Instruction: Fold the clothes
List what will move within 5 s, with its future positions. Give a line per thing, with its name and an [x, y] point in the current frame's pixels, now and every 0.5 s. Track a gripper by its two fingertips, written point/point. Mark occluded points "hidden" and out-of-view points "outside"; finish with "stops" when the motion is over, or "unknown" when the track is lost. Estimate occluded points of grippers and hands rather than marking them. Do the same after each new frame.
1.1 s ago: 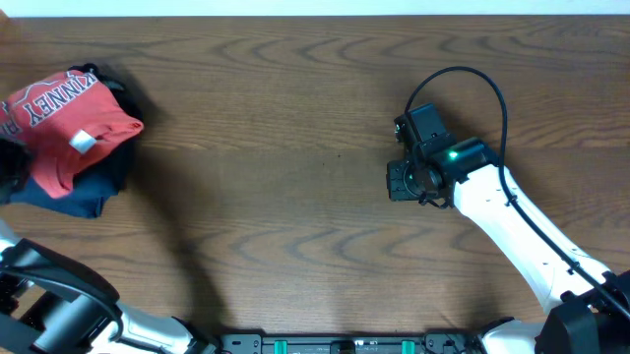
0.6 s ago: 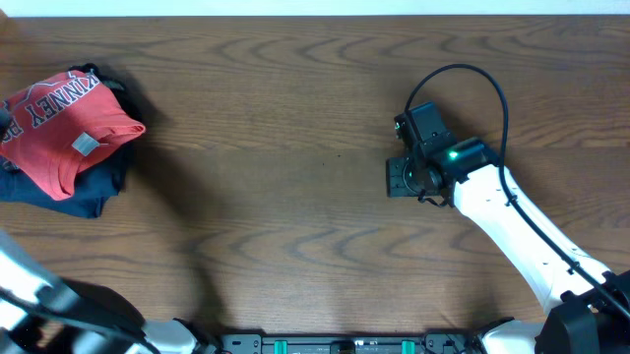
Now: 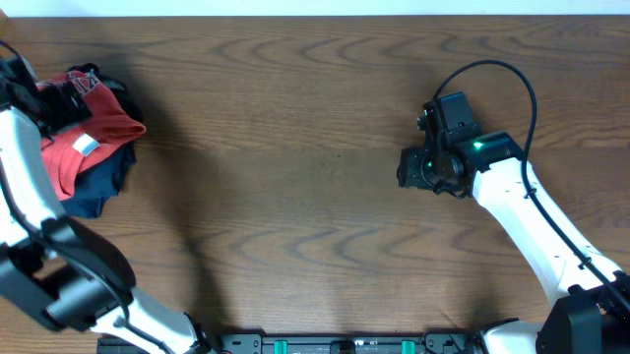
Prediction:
robot's left gripper: [32, 138]/[80, 112] [40, 149]/[86, 124] [123, 91]/[181, 84] [148, 176]/[203, 169] [134, 191]/[195, 183] [132, 210]/[193, 201] stops
robot's right gripper: [399, 172]/[425, 176] [395, 176]/[433, 182] [442, 114]/[486, 129] [467, 136]/[518, 148] [471, 188]/[523, 199] [465, 219]/[516, 231] [469, 213]/[521, 225] [473, 183]/[531, 182] [463, 198]/[518, 195] stops

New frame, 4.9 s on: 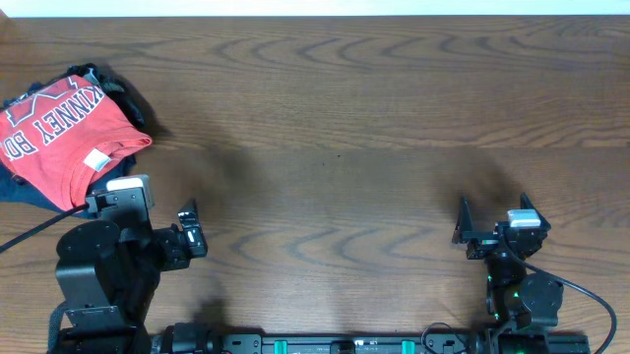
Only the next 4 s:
robot's left gripper: [132, 211]/[193, 201] [140, 241]/[199, 232] [147, 200]/[202, 193] [161, 203]/[213, 198] stops

